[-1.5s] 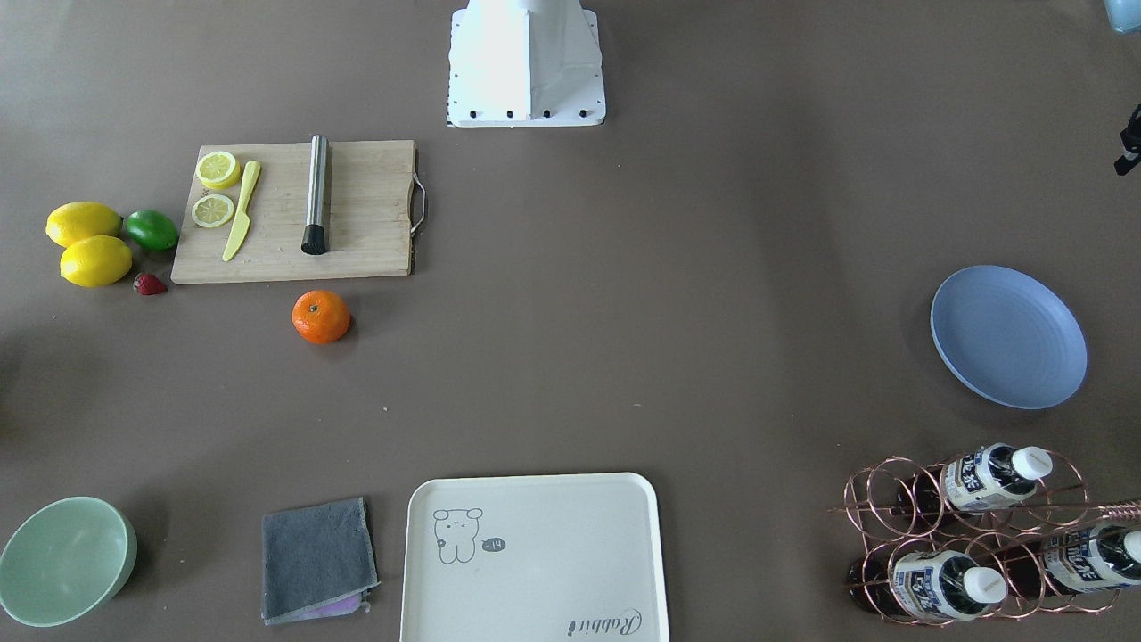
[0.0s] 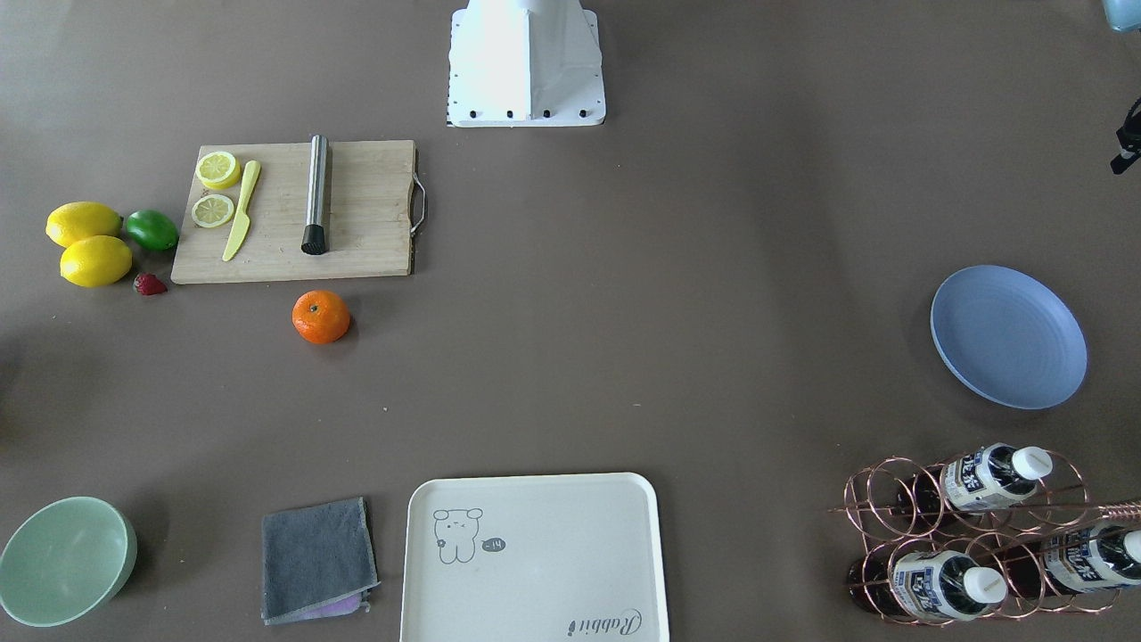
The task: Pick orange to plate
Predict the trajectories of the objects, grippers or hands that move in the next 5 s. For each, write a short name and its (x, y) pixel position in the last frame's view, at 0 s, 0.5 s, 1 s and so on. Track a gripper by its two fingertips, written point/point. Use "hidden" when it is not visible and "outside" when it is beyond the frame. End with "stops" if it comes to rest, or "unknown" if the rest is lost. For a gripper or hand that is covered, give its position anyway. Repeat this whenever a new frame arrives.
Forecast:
robot's left gripper: outside/(1124, 168) outside/(1125, 167) outside/(1114, 165) outside/(1118, 163) outside/(1129, 162) outside outside outside/(1139, 213) outside/(1106, 275) (1123, 310)/(1065, 305) (1101, 327)/(1048, 323)

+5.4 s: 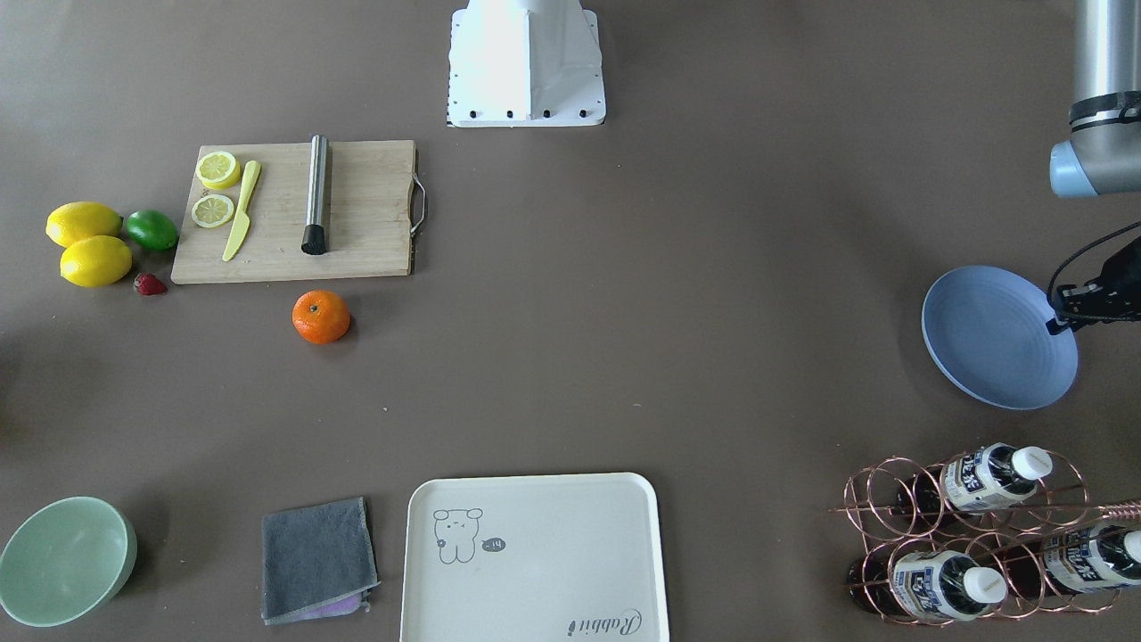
blue plate: (1000, 337) (921, 337) (809, 323) (637, 280) (533, 256) (527, 260) stops
orange: (321, 317) (321, 317) (321, 317) (321, 317) (321, 317) (321, 317) (321, 317) (321, 317) (321, 317) (364, 304) (438, 287)
robot's left gripper: (1073, 330)/(1053, 329) (1035, 332)/(1032, 332) (871, 302)/(869, 302) (671, 247)/(669, 248) (601, 235)/(598, 236) (598, 242)/(596, 243) (599, 243)/(595, 244) (610, 241)/(587, 245) (621, 240)/(578, 246) (629, 241)/(582, 246) (704, 264)/(654, 265)
robot's right gripper: outside outside (31, 248)/outside (210, 278)/(138, 293) (309, 283)/(241, 294) (341, 289)/(275, 299) (349, 300)/(284, 309) (353, 313)/(288, 323) (351, 320)/(290, 330) (372, 307)/(321, 317) (496, 281)/(446, 288)

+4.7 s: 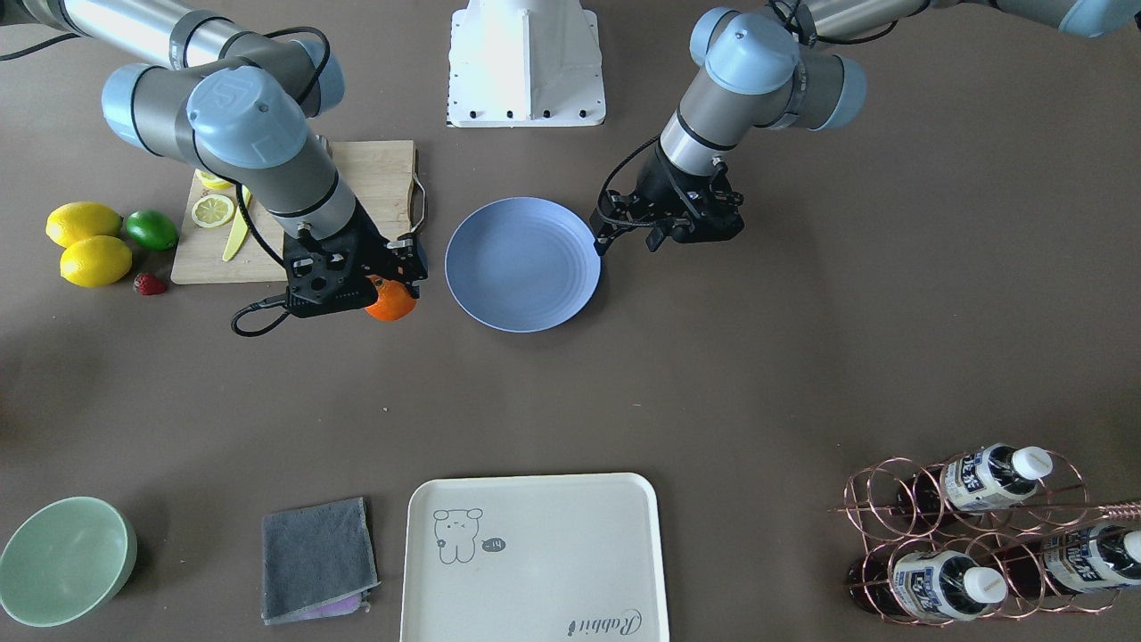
orange: (389, 296) (471, 281) (526, 269) stops
robot's left gripper: (649, 247)/(601, 251) (734, 271)/(683, 272) (758, 275)/(705, 276) (759, 275)/(706, 277) (787, 281)/(733, 283) (916, 287)/(858, 286) (1091, 249)/(1032, 243) (1133, 226)/(1077, 224) (1139, 232)/(1083, 231) outside/(1089, 235) outside/(1109, 240)
robot's right gripper: (414, 296)/(362, 305) (534, 279)/(484, 283) (554, 278)/(508, 281) (554, 274)/(508, 277) (522, 257)/(461, 263) (336, 305)/(267, 314) (78, 304)/outside outside outside stops

